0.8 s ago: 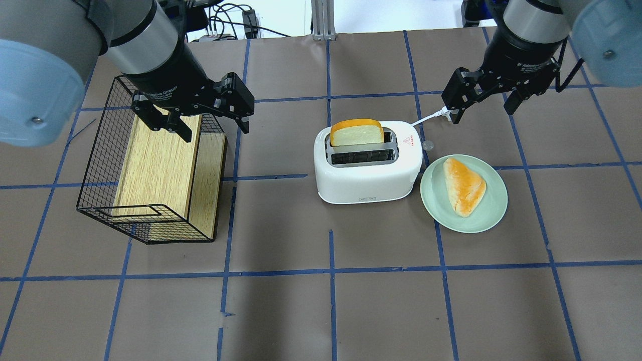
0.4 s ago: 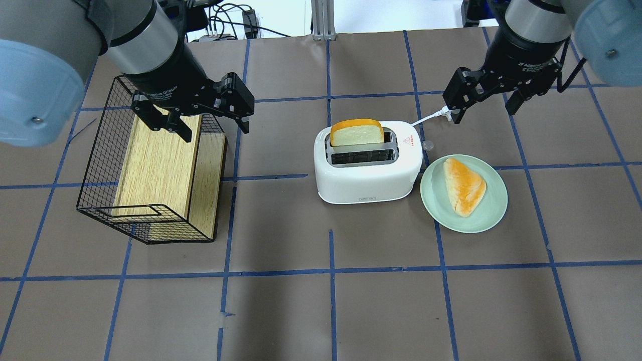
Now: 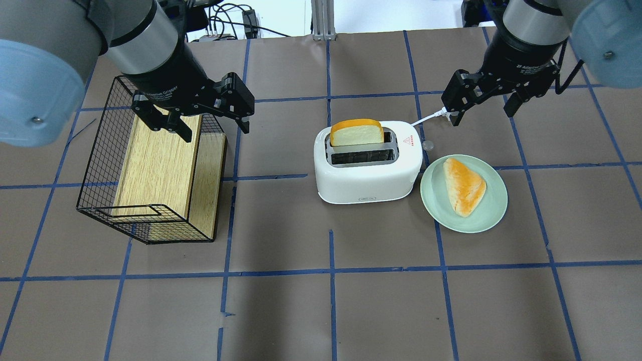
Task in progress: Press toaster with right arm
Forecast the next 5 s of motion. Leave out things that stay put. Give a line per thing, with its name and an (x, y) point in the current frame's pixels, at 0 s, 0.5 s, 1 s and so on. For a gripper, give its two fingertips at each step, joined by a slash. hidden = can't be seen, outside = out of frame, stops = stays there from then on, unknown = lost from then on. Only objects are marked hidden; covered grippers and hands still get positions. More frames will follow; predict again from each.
robot's right gripper: (455, 121)/(505, 113) (453, 123)/(499, 108) (457, 118)/(473, 83) (452, 118)/(454, 82) (431, 139)/(430, 107) (430, 137)/(428, 124) (430, 138)/(429, 134) (431, 137)/(430, 133) (429, 145)/(429, 142) (429, 150)/(429, 147) (429, 152)/(429, 149)

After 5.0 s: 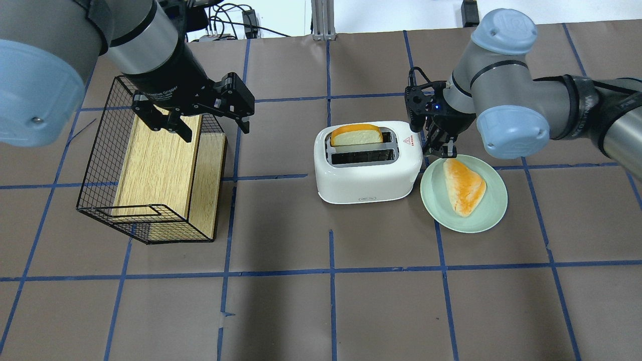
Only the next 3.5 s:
robot's right gripper: (429, 152)/(429, 149) (428, 154)/(428, 150) (427, 157)/(427, 153) (427, 159)/(426, 155) (429, 151)/(428, 146) (434, 115)/(433, 102) (435, 110)/(454, 84) (456, 123)/(501, 105)

